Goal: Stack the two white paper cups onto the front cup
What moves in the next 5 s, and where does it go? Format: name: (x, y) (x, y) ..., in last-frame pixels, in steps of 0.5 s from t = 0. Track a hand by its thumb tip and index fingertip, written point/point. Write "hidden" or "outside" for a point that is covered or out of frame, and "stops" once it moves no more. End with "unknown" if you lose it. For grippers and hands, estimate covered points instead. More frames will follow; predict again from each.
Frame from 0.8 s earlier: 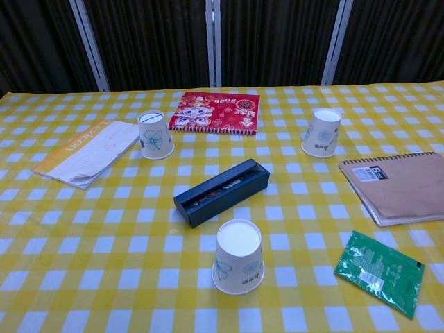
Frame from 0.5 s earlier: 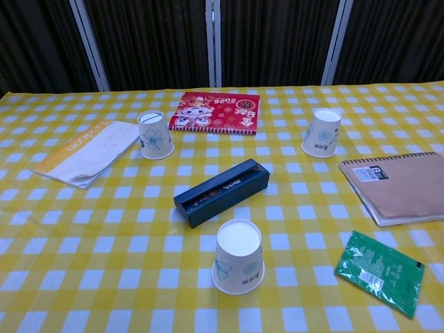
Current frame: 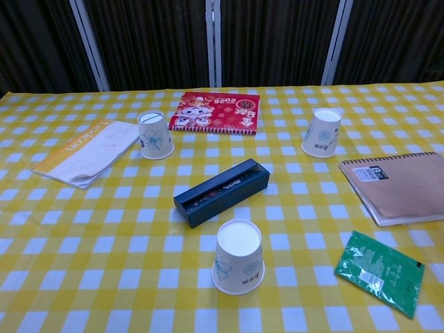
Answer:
white paper cup: (322, 133) (322, 133) (322, 133) (323, 132) (318, 124) (307, 133) (278, 179) (247, 212) (237, 219) (238, 253) (238, 253)
right robot hand: outside (338, 116)/(312, 78) (327, 125)/(307, 95) (321, 129)/(309, 107) (318, 121)/(308, 104) (315, 132)/(291, 109) (292, 185)/(252, 157) (257, 222)/(219, 195) (248, 230)/(191, 192) (269, 231)/(171, 157) (383, 137)/(308, 35)

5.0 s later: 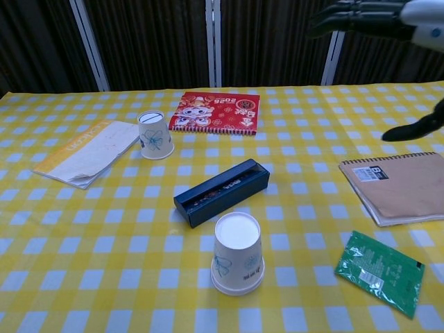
white paper cup with black line on its base: (155, 135) (155, 135) (155, 135) (155, 135) (152, 129) (154, 114) (176, 125) (209, 179) (228, 206) (237, 227) (238, 246)
left robot hand: outside (45, 117)/(80, 35) (114, 128)/(147, 66) (150, 132)/(175, 94) (152, 125)/(169, 101) (151, 110)/(163, 93) (164, 122)/(190, 99) (192, 181)/(231, 157) (212, 212)/(254, 190) (197, 222)/(295, 158) (167, 184)/(250, 96)

